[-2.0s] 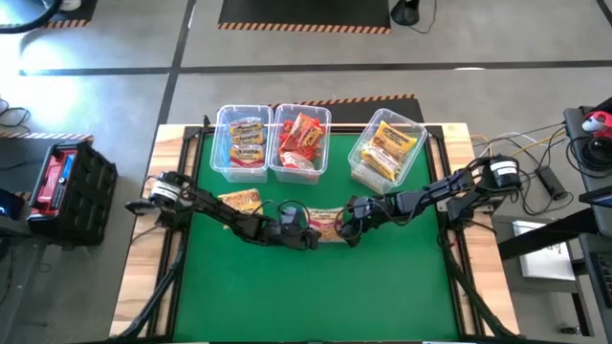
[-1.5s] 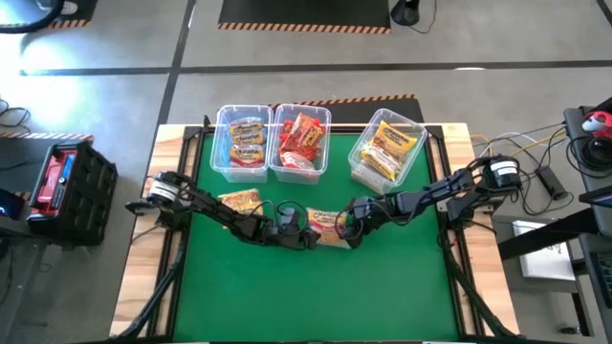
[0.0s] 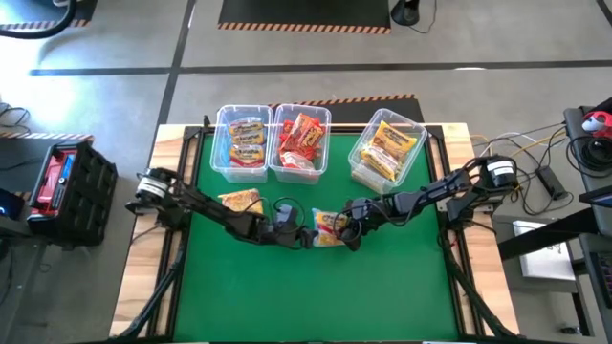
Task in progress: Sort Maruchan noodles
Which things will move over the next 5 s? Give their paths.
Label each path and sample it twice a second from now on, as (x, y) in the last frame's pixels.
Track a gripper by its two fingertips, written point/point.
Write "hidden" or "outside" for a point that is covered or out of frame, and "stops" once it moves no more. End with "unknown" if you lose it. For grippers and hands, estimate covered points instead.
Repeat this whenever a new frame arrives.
blue and yellow noodle packet: (331, 228) (332, 228) (334, 228) (335, 228) (336, 226) (338, 226) (338, 228) (336, 233) (317, 204) (259, 135) (247, 146)
robot's left gripper: (309, 229)/(317, 232) (317, 229)/(324, 232) (321, 231)/(327, 236) (323, 234)/(328, 240) (324, 226)/(330, 230) (329, 225)/(335, 228) (331, 229)/(333, 230) (327, 232)/(329, 234) (307, 208)/(309, 209) (257, 143)/(260, 144) (235, 144)/(238, 146)

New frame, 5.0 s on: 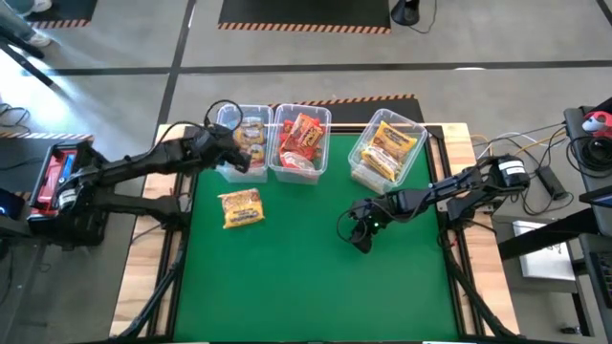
yellow noodle packet: (242, 208) (242, 208) (242, 208) (242, 208) (242, 208) (242, 208) (244, 208) (278, 215) (307, 220) stops
robot's left gripper: (235, 144)/(238, 146) (238, 154)/(241, 156) (238, 156)/(242, 160) (236, 132)/(245, 137) (254, 167)/(262, 171) (234, 208)/(243, 209) (230, 201)/(239, 201) (261, 208)/(270, 209) (299, 214)/(306, 215) (296, 218)/(304, 221) (288, 221)/(296, 222)
robot's right gripper: (349, 238)/(350, 233) (349, 238)/(351, 233) (349, 239)/(351, 233) (349, 238)/(351, 233) (349, 238)/(351, 233) (348, 235)/(350, 230) (348, 234)/(350, 228) (347, 233)/(349, 228) (341, 232)/(343, 227) (329, 221)/(332, 216) (329, 218)/(332, 214)

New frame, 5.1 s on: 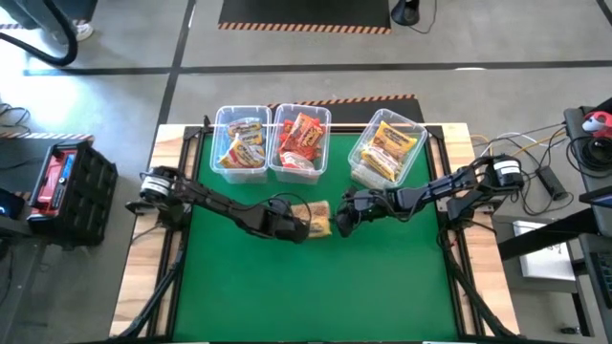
yellow noodle packet: (310, 220) (310, 221) (310, 222) (310, 223) (311, 223) (311, 223) (312, 224) (316, 222) (325, 221) (344, 197) (365, 167)
robot's right gripper: (329, 218)/(332, 214) (326, 224)/(331, 220) (321, 221)/(328, 214) (322, 220)/(329, 214) (323, 221)/(330, 215) (315, 223)/(323, 217) (313, 226)/(318, 221) (321, 226)/(323, 223) (334, 219)/(335, 218) (335, 209)/(335, 209) (357, 152)/(357, 152)

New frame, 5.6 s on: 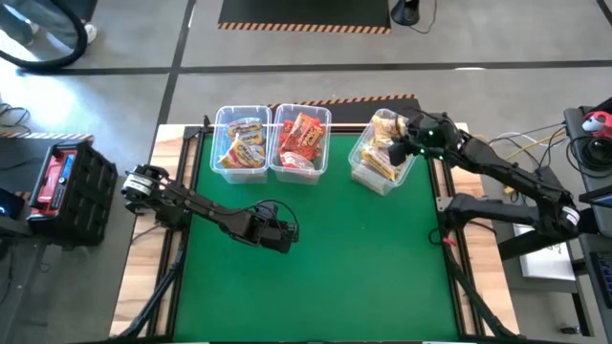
yellow noodle packet: (390, 132) (386, 141) (387, 142) (387, 144) (387, 147) (387, 151) stops
robot's left gripper: (280, 228)/(286, 228) (280, 228)/(286, 228) (281, 228)/(287, 228) (281, 226)/(287, 226) (282, 224)/(288, 224) (271, 197)/(277, 200) (248, 191)/(252, 195) (258, 202)/(259, 207) (260, 203)/(261, 208) (257, 196)/(259, 200) (258, 198)/(261, 203)
robot's right gripper: (392, 137)/(392, 136) (392, 148)/(392, 148) (393, 149)/(394, 148) (394, 149)/(394, 149) (394, 145)/(400, 139) (393, 129)/(400, 121) (413, 142)/(419, 137) (409, 156)/(413, 151) (397, 181)/(398, 176) (390, 180)/(390, 176) (388, 177)/(389, 173)

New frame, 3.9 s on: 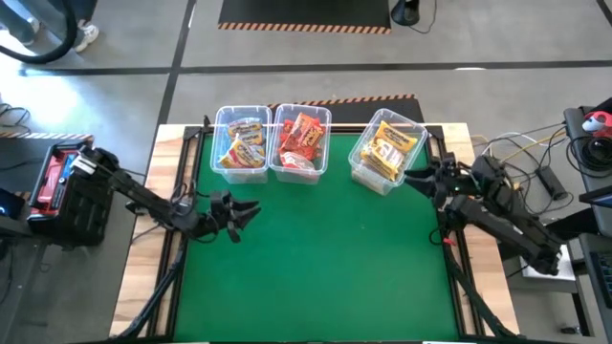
robot's left gripper: (260, 203)/(261, 208) (257, 197)/(259, 201) (258, 198)/(260, 202) (261, 203)/(264, 208) (253, 194)/(255, 199) (240, 181)/(240, 184) (228, 172)/(228, 174) (218, 164)/(216, 166) (210, 159)/(207, 159) stops

